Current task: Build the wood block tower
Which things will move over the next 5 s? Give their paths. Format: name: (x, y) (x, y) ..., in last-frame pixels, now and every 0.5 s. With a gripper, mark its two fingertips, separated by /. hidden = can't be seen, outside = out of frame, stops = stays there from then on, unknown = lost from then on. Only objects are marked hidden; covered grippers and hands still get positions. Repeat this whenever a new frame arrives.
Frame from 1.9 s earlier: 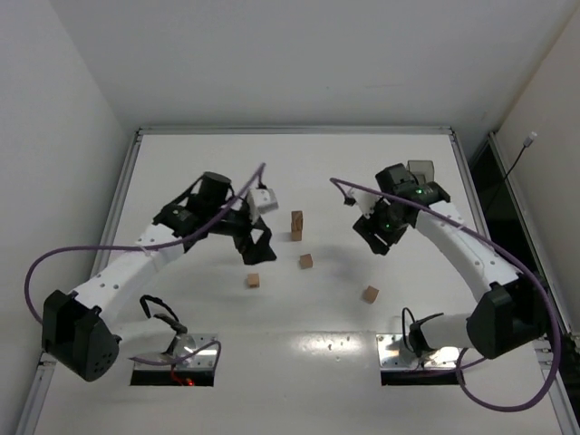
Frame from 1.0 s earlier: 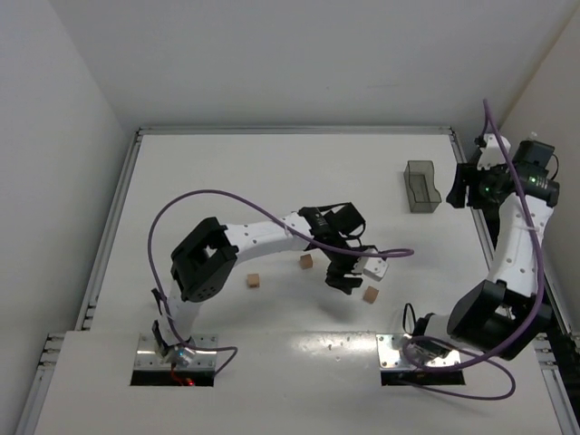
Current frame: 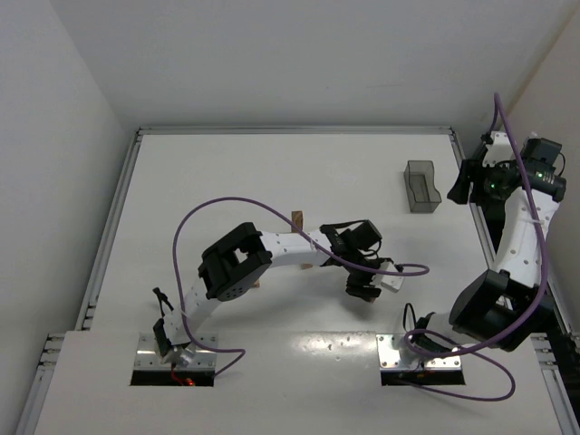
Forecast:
small wooden block: (371, 295) hidden (358, 255) (349, 233) hidden (285, 202) (281, 214) hidden hidden hidden hidden
robot's left gripper: (378, 288)/(371, 302) (377, 294)/(374, 301) (373, 282)/(372, 288) (350, 224)/(352, 228) (318, 182)/(323, 186) (285, 199)/(291, 201) (288, 204)/(294, 204) (298, 205)/(305, 206) stops
robot's right gripper: (449, 195)/(466, 195) (448, 196)/(465, 196) (444, 194)/(459, 194) (432, 193)/(446, 193) (426, 192)/(439, 192) stops

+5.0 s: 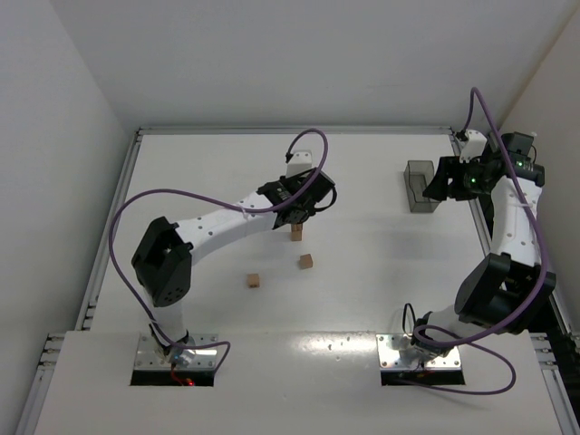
robot's left gripper: (296, 206)/(303, 206) (296, 208)/(303, 208) (297, 209)/(304, 209) (296, 209)/(303, 209) (296, 209)/(302, 209) (286, 209)/(316, 209) (296, 207)/(324, 226) (223, 213)/(251, 236) (205, 221)/(235, 234) (208, 217)/(239, 230) (211, 216)/(241, 228)
robot's right gripper: (424, 193)/(438, 192) (424, 193)/(438, 192) (424, 193)/(438, 192) (424, 194)/(437, 193) (424, 194)/(437, 193) (424, 194)/(437, 193) (411, 200)/(423, 195) (349, 276)/(345, 259) (320, 284)/(313, 269) (310, 286)/(305, 272) (308, 274)/(302, 260)

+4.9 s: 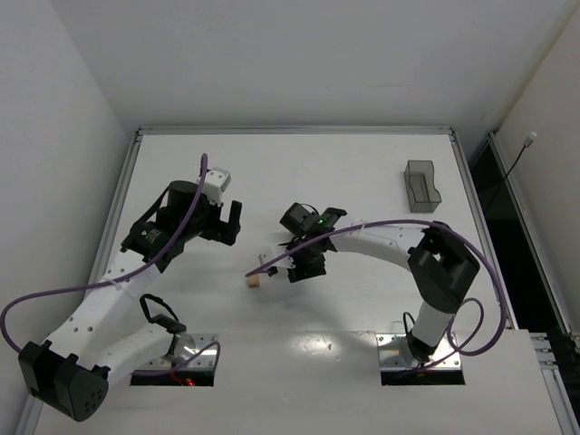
small wooden block: hidden hidden hidden hidden hidden hidden hidden hidden hidden (271, 228) (298, 193)
robot's right gripper: (308, 276)/(302, 263) (308, 272)/(302, 258) (308, 271)/(302, 258) (306, 269)/(300, 256) (306, 268)/(300, 255) (309, 269)/(302, 256) (310, 271)/(303, 259) (307, 272)/(303, 264) (300, 265)/(297, 259) (268, 238)/(267, 231) (286, 188)/(288, 182)

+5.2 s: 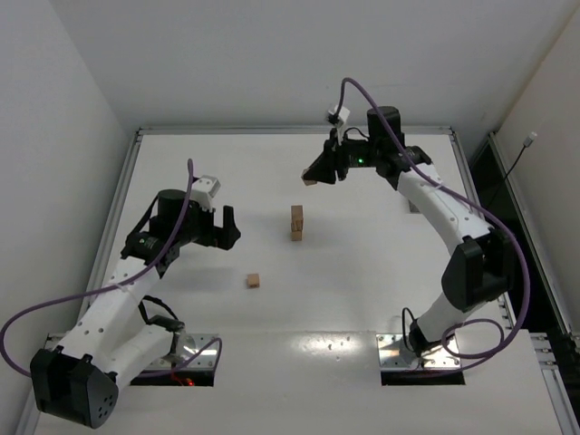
small wooden block: (309, 179) (318, 157) (307, 188) (303, 200) (298, 206) (297, 206) hidden hidden hidden hidden hidden
robot's right gripper: (304, 177)/(306, 172) (312, 157)/(315, 152) (300, 187)/(300, 180) (297, 203)/(296, 197) (293, 209)/(292, 203) (293, 208)/(292, 202) (291, 209)/(290, 203) (291, 209)/(290, 203) (291, 210)/(290, 204) (290, 213)/(290, 206) (291, 216)/(289, 203)

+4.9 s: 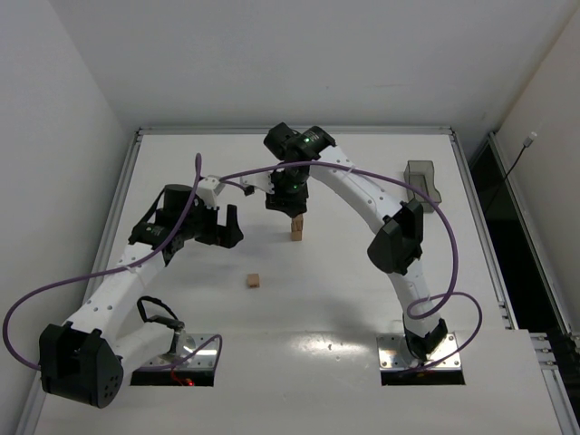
robot's left gripper: (217, 229)/(243, 236) (216, 228)/(243, 236) (227, 237)/(249, 250) (249, 200)/(263, 205) (268, 202)/(284, 206) (269, 202)/(287, 207) (268, 202)/(289, 208) (267, 202)/(290, 208) (259, 204)/(283, 210) (242, 230)/(258, 247) (244, 272)/(247, 297)
robot's right gripper: (291, 216)/(289, 204) (289, 213)/(287, 192) (361, 152)/(373, 128) (364, 171)/(379, 155) (375, 165)/(393, 151) (375, 164)/(392, 150) (374, 164)/(391, 151) (373, 164)/(390, 151) (373, 164)/(390, 151) (373, 172)/(390, 158) (375, 180)/(392, 166)

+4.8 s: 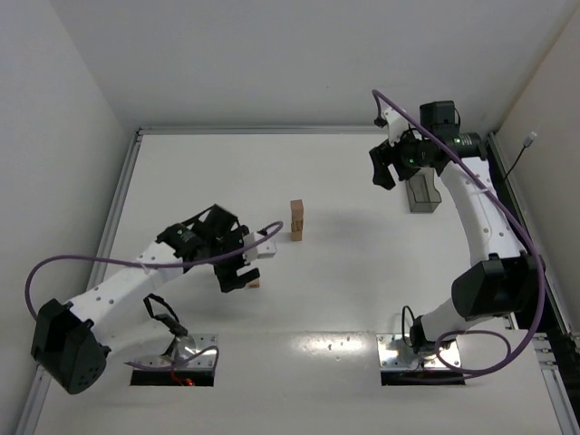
small wooden block: (253, 281) hidden hidden hidden (266, 242) (276, 227) (281, 209) (290, 194) (301, 193) (300, 196) (293, 195)
robot's left gripper: (240, 261)/(245, 286) (253, 274)/(255, 300) (256, 267)/(259, 292) (258, 276)/(259, 285) (265, 257)/(267, 263) (274, 227)/(279, 233) (278, 203)/(283, 207) (294, 163)/(299, 168) (307, 194)/(310, 198) (305, 189)/(308, 193) (297, 185)/(298, 191)
robot's right gripper: (374, 180)/(391, 166) (376, 183)/(393, 169) (376, 185)/(393, 172) (376, 186)/(393, 172) (366, 188)/(379, 175) (349, 187)/(354, 174) (349, 189)/(354, 177) (350, 190)/(355, 177) (357, 186)/(363, 173) (362, 185)/(369, 173) (362, 185)/(369, 173)

